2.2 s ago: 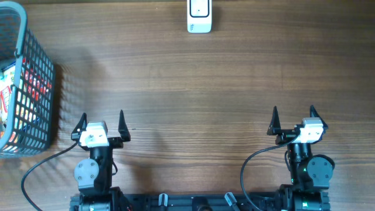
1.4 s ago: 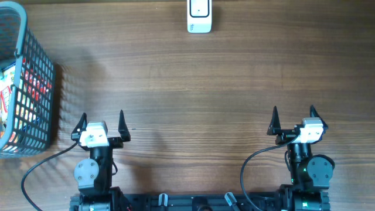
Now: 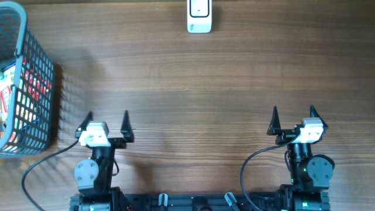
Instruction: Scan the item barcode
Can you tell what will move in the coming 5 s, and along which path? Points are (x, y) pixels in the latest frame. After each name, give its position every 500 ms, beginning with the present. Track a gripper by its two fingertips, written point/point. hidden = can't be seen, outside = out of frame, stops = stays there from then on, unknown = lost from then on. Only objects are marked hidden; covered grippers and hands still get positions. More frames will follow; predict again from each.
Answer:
robot's left gripper: (94, 112)/(125, 112) (127, 109)/(151, 132) (122, 108)/(147, 136) (106, 82)/(135, 93) (57, 61)/(92, 46) outside outside outside outside/(11, 84) (4, 110)/(28, 89) (7, 115)/(26, 102)

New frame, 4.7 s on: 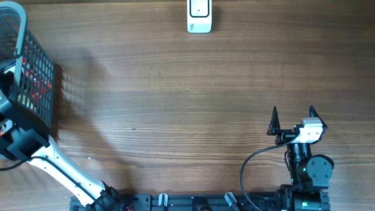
yellow and white snack bag: (13, 97) (13, 97) (12, 96) (11, 96) (10, 96) (8, 96) (7, 97) (6, 97) (4, 87) (1, 72) (52, 28)
robot's left gripper: (9, 114)/(32, 94) (4, 114)/(23, 100) (11, 110)/(25, 100) (17, 104)/(17, 104) outside/(21, 87) outside/(21, 99) outside/(18, 100) (6, 109)/(6, 108) (5, 83)/(5, 83) outside (66, 31)/(67, 31)

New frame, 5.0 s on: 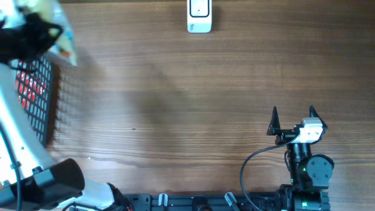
yellow and white snack bag: (52, 28) (116, 40) (127, 83) (133, 90) stops
robot's left gripper: (66, 31)/(67, 31) (123, 50)/(124, 50) (130, 88)/(130, 88) (113, 87)/(141, 77) (60, 32)/(94, 13) outside outside outside outside/(2, 91) outside/(5, 95) outside/(3, 102)

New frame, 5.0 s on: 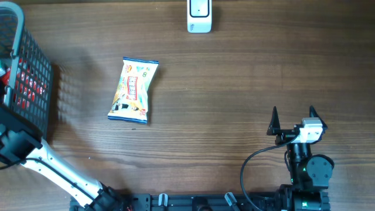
small orange packet: hidden hidden hidden hidden (126, 52) (151, 71) (159, 88) stops
robot's left gripper: outside/(3, 102) outside outside (60, 41)/(61, 40) (142, 59)/(143, 58) (155, 79)/(159, 78) (145, 84)/(168, 81) (119, 64)/(149, 58) outside/(4, 49) outside outside

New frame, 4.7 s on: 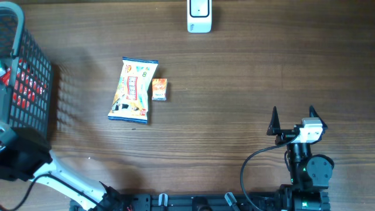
red snack bag: (23, 84) (23, 84) (22, 84) (24, 81) (26, 75) (26, 77) (22, 80) (22, 80) (22, 80) (25, 79) (27, 74)
robot's left gripper: outside outside/(13, 81) (7, 102)/(21, 78) (19, 95)/(31, 73) (33, 79)/(33, 79) (27, 76)/(27, 76) outside outside/(6, 65) (2, 97)/(16, 71) (17, 96)/(28, 72) (17, 82)/(24, 62)

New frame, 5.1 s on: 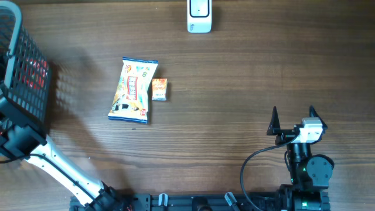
red snack bag: (28, 73) (28, 73) (28, 71) (25, 70) (12, 57) (31, 46) (93, 62) (140, 76) (172, 87) stops
robot's left gripper: (19, 78)/(25, 63) (22, 77)/(28, 58) (28, 66)/(28, 66) (30, 71)/(30, 70) outside outside (96, 59)/(98, 58) (139, 70)/(140, 69) (165, 75)/(175, 74) (163, 78)/(175, 76) (55, 36)/(82, 18)

